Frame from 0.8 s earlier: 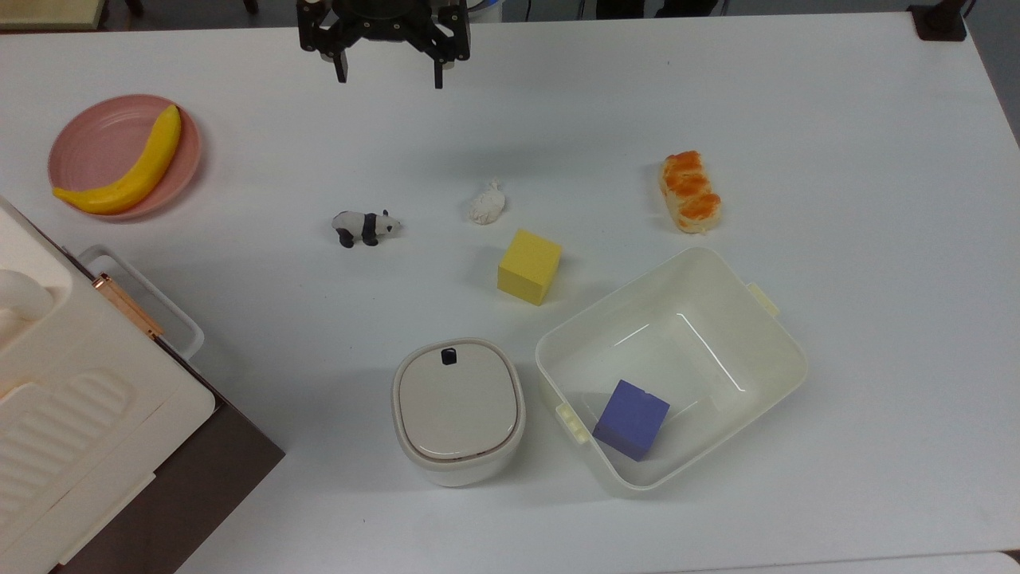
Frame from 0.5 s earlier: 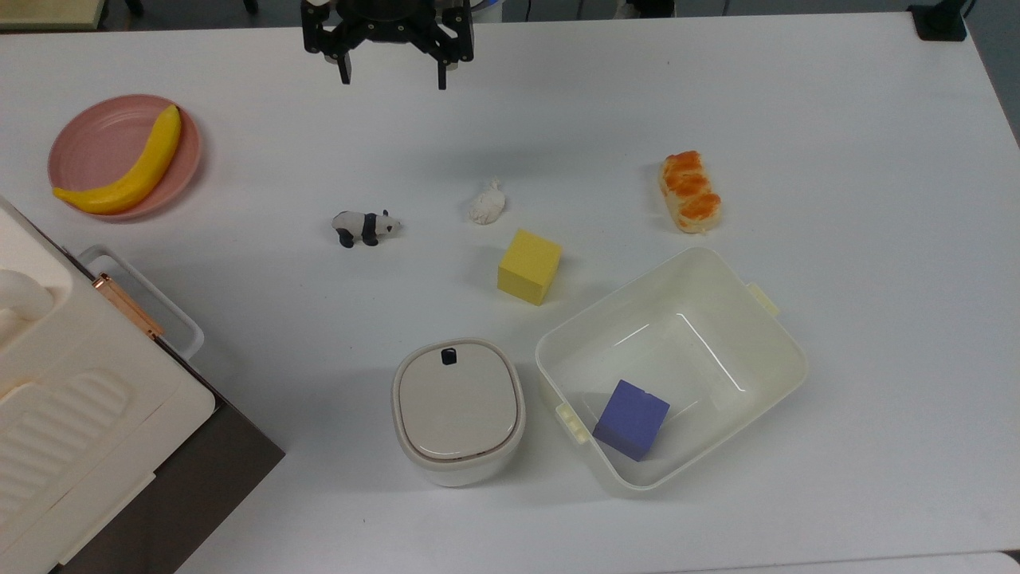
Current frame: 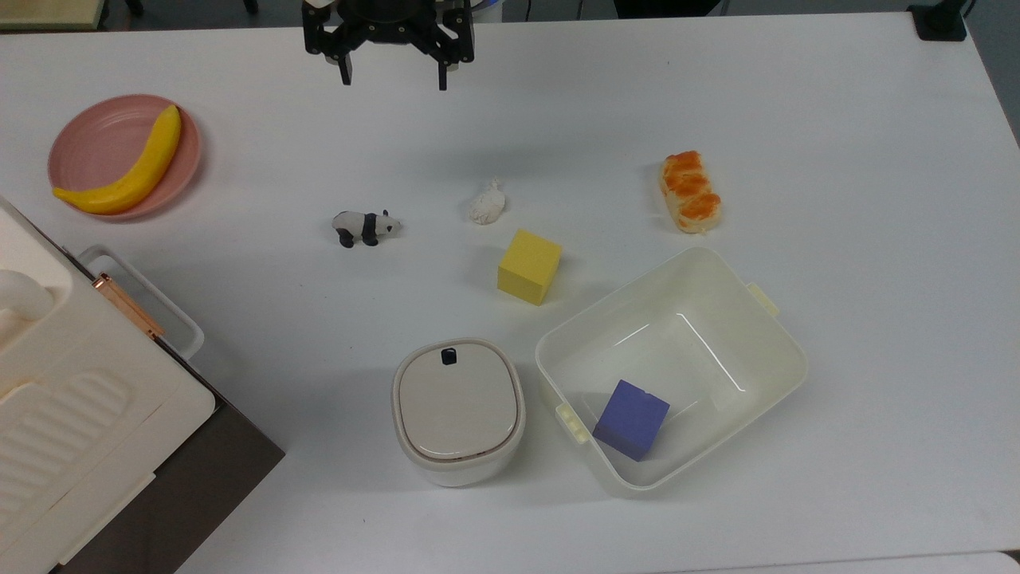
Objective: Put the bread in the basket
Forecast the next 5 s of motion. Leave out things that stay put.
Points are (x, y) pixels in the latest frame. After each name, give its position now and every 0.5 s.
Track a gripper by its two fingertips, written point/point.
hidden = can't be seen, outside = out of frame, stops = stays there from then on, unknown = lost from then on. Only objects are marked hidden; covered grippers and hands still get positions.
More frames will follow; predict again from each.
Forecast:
golden bread roll: (690, 193) (690, 193) (690, 193) (690, 193) (690, 193) (688, 195) (686, 197) (697, 187) (697, 201) (677, 252) (662, 305)
gripper: (351, 79)/(438, 84) (366, 81)/(453, 85) (512, 90)/(594, 89) (630, 104)/(701, 90) (638, 170)/(700, 155) (652, 182)/(711, 166) (659, 187)/(690, 179) (682, 173)/(690, 170) (684, 170)/(693, 168) (661, 256)/(671, 255) (622, 290)/(669, 285)

